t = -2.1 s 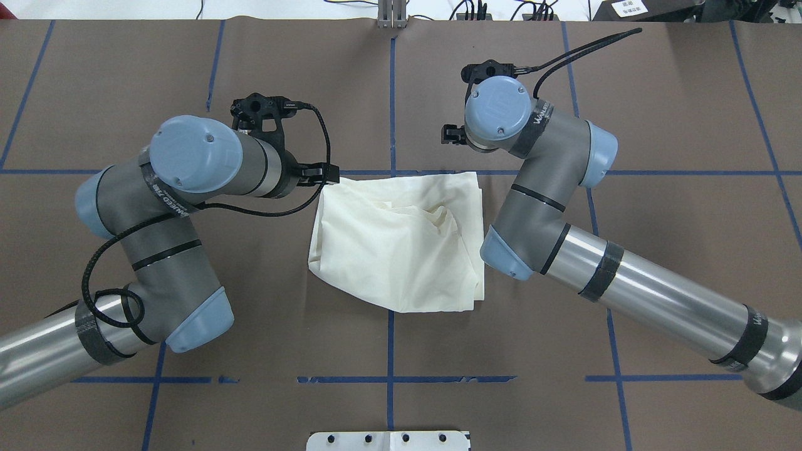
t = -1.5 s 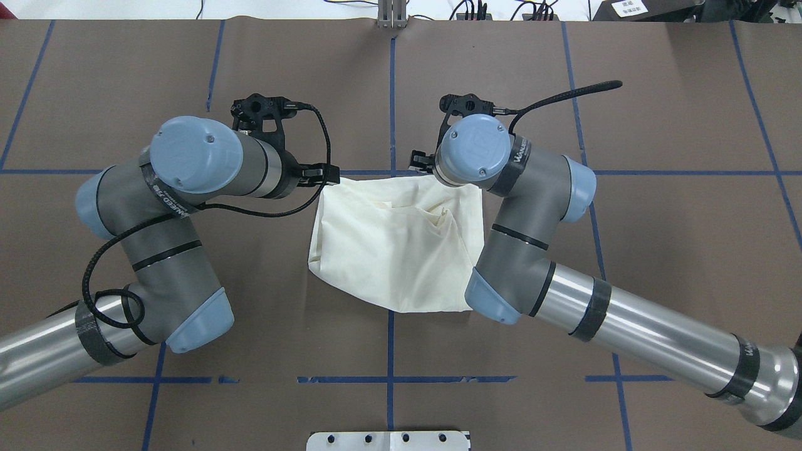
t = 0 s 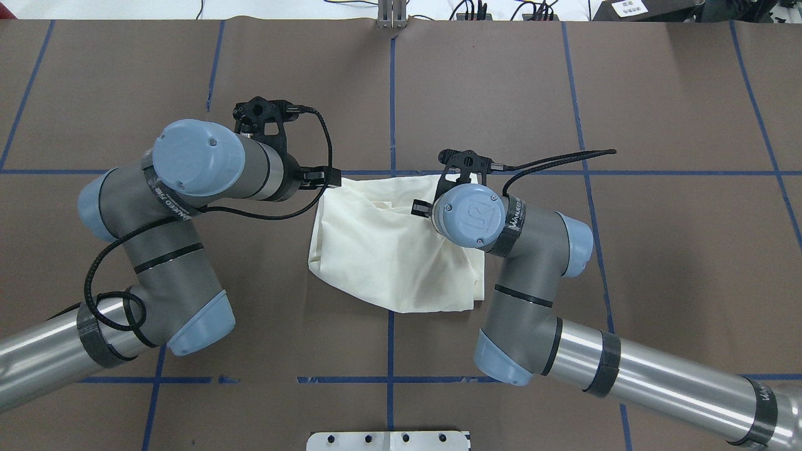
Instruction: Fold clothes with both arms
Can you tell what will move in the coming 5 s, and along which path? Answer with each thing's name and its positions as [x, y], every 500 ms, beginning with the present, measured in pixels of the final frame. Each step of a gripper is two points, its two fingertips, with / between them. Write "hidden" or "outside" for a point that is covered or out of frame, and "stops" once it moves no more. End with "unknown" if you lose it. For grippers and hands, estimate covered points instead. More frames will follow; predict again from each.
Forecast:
cream folded garment: [400, 239] [403, 235] [408, 230] [412, 227] [414, 227] [414, 227] [414, 227] [414, 227] [413, 228] [409, 231] [406, 234]
robot's left gripper: [285, 183]/[332, 182] [285, 183]/[332, 182] [286, 184]/[333, 183] [312, 224]/[356, 220] [329, 257]/[371, 250] [332, 250]/[373, 243] [333, 249]/[371, 238] [341, 255]/[378, 245] [346, 259]/[381, 250] [362, 262]/[376, 258] [351, 268]/[354, 267]
robot's right gripper: [439, 213]/[445, 214] [455, 193]/[458, 194] [463, 181]/[470, 182] [455, 139]/[491, 146] [453, 130]/[500, 139] stops

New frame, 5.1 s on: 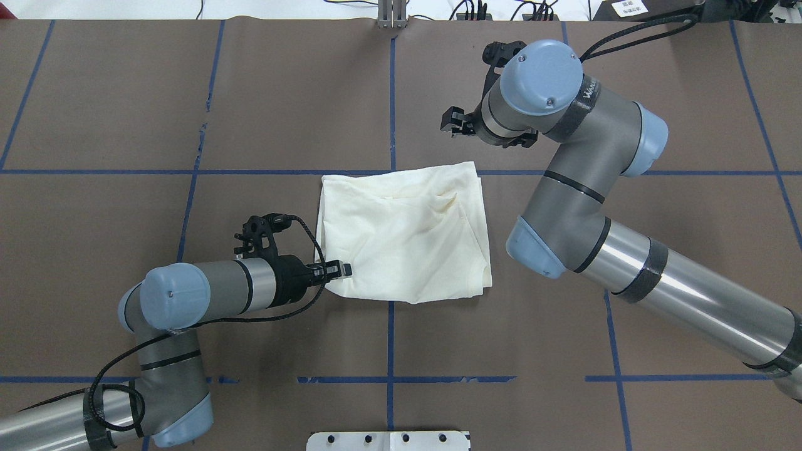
robot's left gripper: [348, 269]/[351, 268] [344, 269]/[350, 268] [312, 245]/[342, 235] [333, 247]/[367, 233] [336, 268]/[369, 254] [329, 276]/[362, 262] [332, 277]/[365, 265] [316, 246]/[357, 236] [211, 179]/[262, 183] [5, 111]/[59, 138] outside
robot's right gripper: [455, 133]/[502, 142] [455, 134]/[501, 143] [454, 133]/[501, 142] [454, 133]/[501, 142] [454, 133]/[501, 142] [454, 133]/[501, 142] [454, 132]/[501, 141] [473, 116]/[521, 124] [604, 97]/[657, 91] outside outside

